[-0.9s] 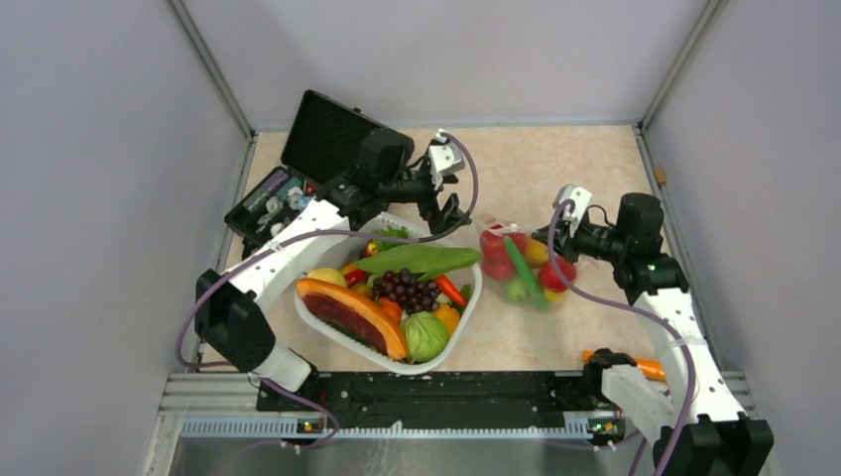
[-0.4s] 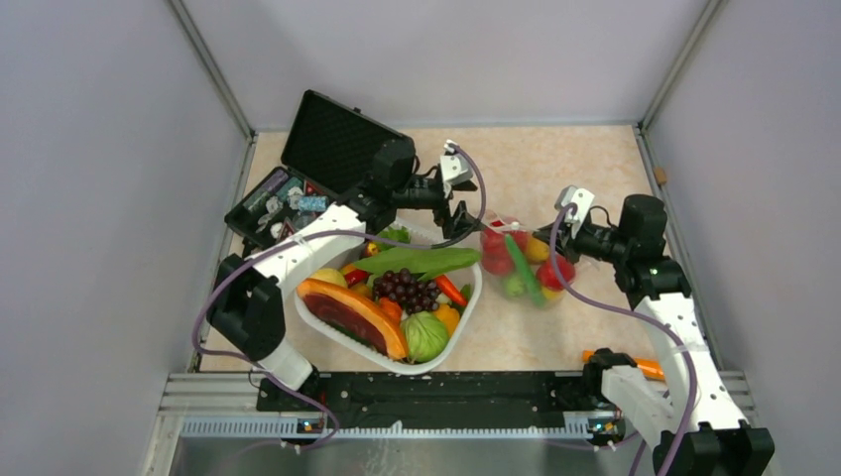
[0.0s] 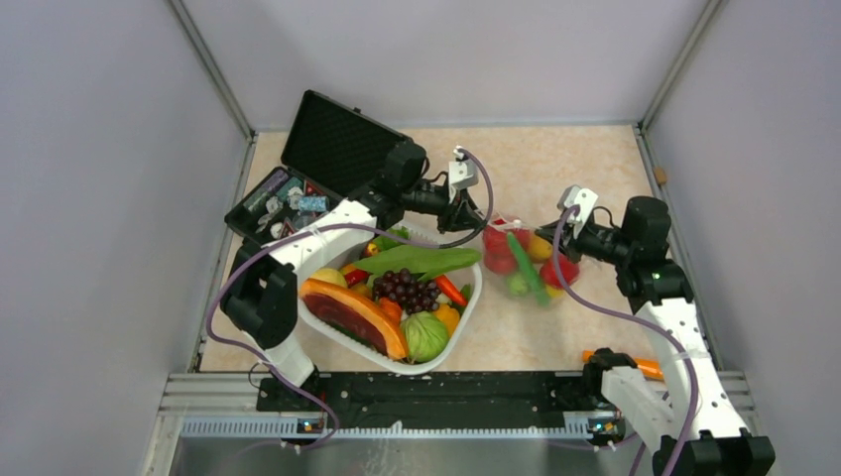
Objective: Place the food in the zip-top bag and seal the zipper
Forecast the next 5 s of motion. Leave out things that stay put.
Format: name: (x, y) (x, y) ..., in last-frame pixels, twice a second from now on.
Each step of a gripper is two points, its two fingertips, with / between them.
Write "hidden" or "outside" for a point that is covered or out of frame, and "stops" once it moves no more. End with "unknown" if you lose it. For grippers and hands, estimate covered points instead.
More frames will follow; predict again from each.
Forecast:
clear zip-top bag with toy food: (528, 259) (526, 259) (526, 253) (524, 254) (523, 258) (523, 259) (523, 258) (519, 257) (512, 255) stops
robot's left gripper: (486, 221)/(487, 225) (492, 217)/(492, 220) (484, 215)/(484, 215) (469, 211)/(471, 220) (482, 178)/(486, 214) (516, 206)/(515, 226) (514, 219)/(514, 219) (507, 223)/(507, 223) (491, 222)/(491, 222) (467, 217)/(467, 217) (456, 214)/(456, 214)

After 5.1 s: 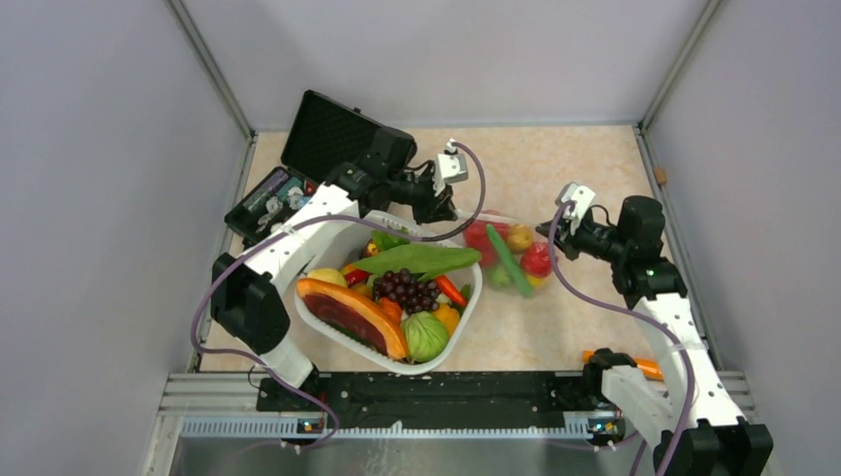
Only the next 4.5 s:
clear zip-top bag with toy food: (509, 252) (518, 254) (528, 237) (549, 226) (531, 241) (556, 216) (564, 206) stops
robot's left gripper: (454, 210)/(456, 217) (443, 183)/(459, 217) (427, 170)/(451, 202) (425, 173)/(450, 202) (423, 173)/(449, 201) (417, 169)/(445, 196) (400, 162)/(433, 183) (315, 171)/(354, 161) (278, 208)/(316, 189) (281, 211)/(317, 189)
robot's right gripper: (537, 227)/(537, 226) (539, 219)/(539, 218) (557, 202)/(557, 202) (563, 203)/(563, 202) (534, 240)/(543, 226) (542, 223)/(563, 200) (572, 191)/(612, 181) (563, 170)/(605, 172) (587, 174)/(622, 187) (587, 171)/(626, 177)

